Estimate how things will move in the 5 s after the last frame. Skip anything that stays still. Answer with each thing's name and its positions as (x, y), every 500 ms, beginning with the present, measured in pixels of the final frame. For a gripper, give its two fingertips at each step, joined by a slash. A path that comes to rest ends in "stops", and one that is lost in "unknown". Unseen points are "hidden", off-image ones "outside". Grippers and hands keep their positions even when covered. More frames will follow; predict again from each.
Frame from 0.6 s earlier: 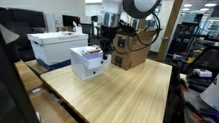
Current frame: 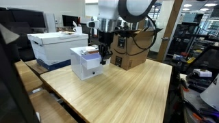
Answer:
white drawer with black knob: (94, 59) (93, 58) (92, 58) (91, 57) (90, 56) (88, 55) (87, 54) (86, 54) (86, 53) (87, 52) (89, 52)
gripper: (103, 64)/(104, 64) (100, 64)/(100, 64) (98, 61)/(98, 61) (96, 58)/(96, 59) (96, 57)/(96, 58) (94, 56)/(94, 57) (93, 55)/(93, 55) (92, 54)/(92, 54) (92, 53)/(92, 54) (97, 54)/(97, 54) (109, 49)/(109, 49)

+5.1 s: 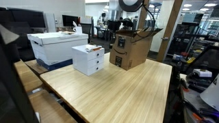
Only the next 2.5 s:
gripper: (110, 48)/(111, 48) (113, 42)/(113, 42) (120, 36)/(120, 36) (128, 31)/(128, 31) (136, 29)/(136, 29) (140, 28)/(139, 28)

